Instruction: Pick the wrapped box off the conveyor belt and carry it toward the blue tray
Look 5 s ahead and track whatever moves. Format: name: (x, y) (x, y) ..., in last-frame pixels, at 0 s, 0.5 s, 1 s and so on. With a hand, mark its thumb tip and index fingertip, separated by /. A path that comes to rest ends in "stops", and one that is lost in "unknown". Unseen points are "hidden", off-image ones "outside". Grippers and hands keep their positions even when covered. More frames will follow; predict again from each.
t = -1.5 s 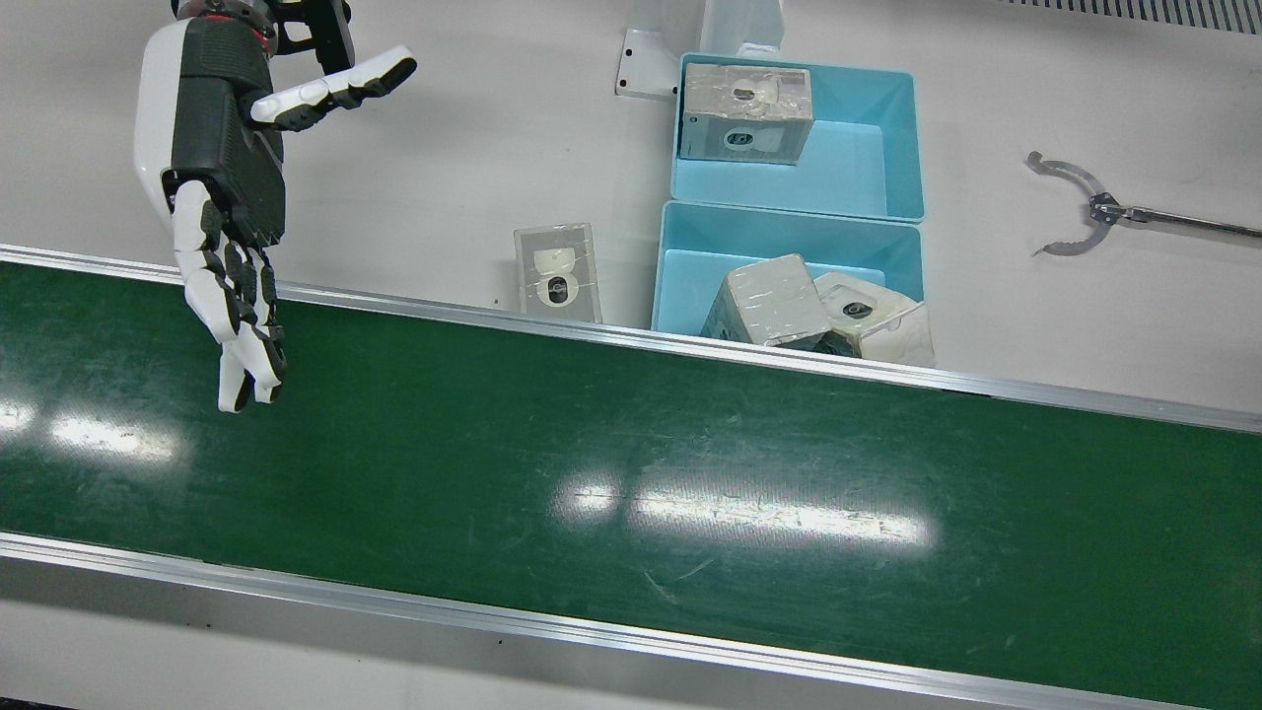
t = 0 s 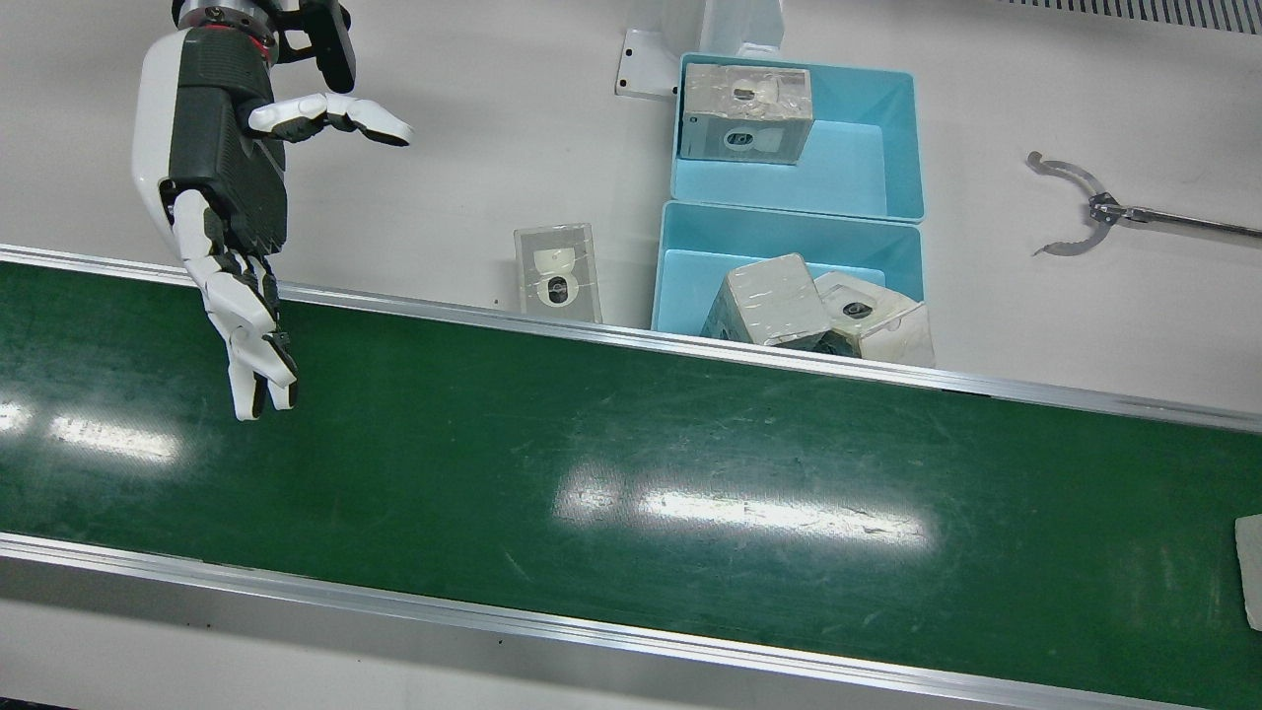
plastic-wrapped white box: (1254, 570) (1244, 563) (1233, 555) (1216, 547) (1187, 538) (1156, 530) (1108, 522) (1059, 515) (1009, 508) (957, 501) (906, 494)
white five-fingered robot hand: (408, 138)/(274, 329) (412, 144)/(287, 326) (416, 150)/(301, 323) (421, 155)/(314, 321) (430, 157)/(329, 321) (438, 159)/(341, 325) (442, 157)/(335, 353) (446, 155)/(329, 381) (454, 171)/(336, 412) (464, 198)/(348, 443) (468, 214)/(354, 462)

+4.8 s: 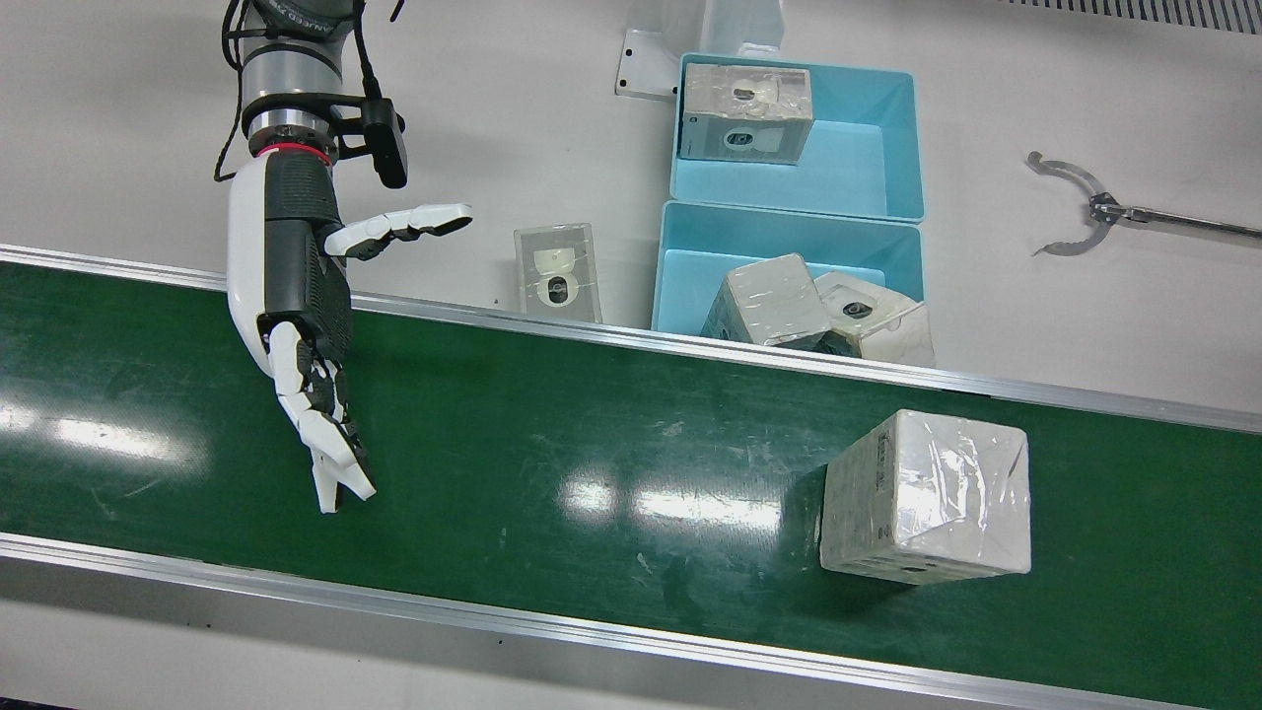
plastic-wrapped white box: (927, 497) (878, 490) (828, 482) (777, 475) (725, 467) (672, 460) (618, 453) (564, 446) (525, 431) (506, 409) (487, 386)
white five-fingered robot hand: (469, 213)/(355, 461) (465, 215)/(353, 462) (461, 218)/(350, 463) (465, 234)/(353, 469) (474, 262)/(360, 480) (484, 289)/(367, 490) (489, 305)/(375, 499) (491, 314)/(384, 508) (489, 315)/(395, 506) (480, 306)/(408, 490) (471, 297)/(422, 475)

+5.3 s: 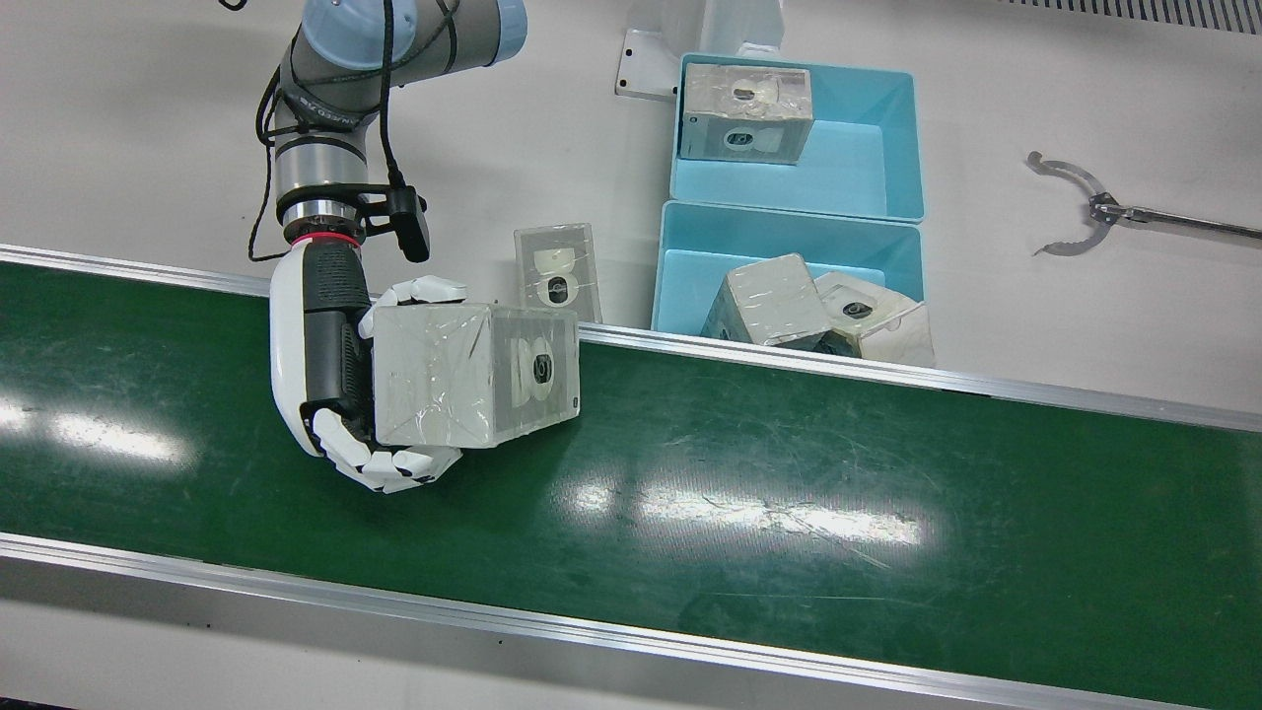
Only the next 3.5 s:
plastic-wrapped white box: (475, 373) (600, 251) (725, 129) (751, 141) (772, 157) (778, 160) (769, 148) (760, 136)
metal reacher claw tool: (1128, 211) (1128, 211) (1128, 211) (1128, 211) (1128, 211) (1136, 206) (1151, 197) (1165, 189)
white five-fingered robot hand: (465, 292)/(430, 465) (589, 165)/(583, 344) (713, 38)/(736, 222) (738, 40)/(792, 163) (759, 48)/(844, 108) (779, 43)/(880, 66) (800, 28)/(901, 37) (820, 12)/(922, 8)

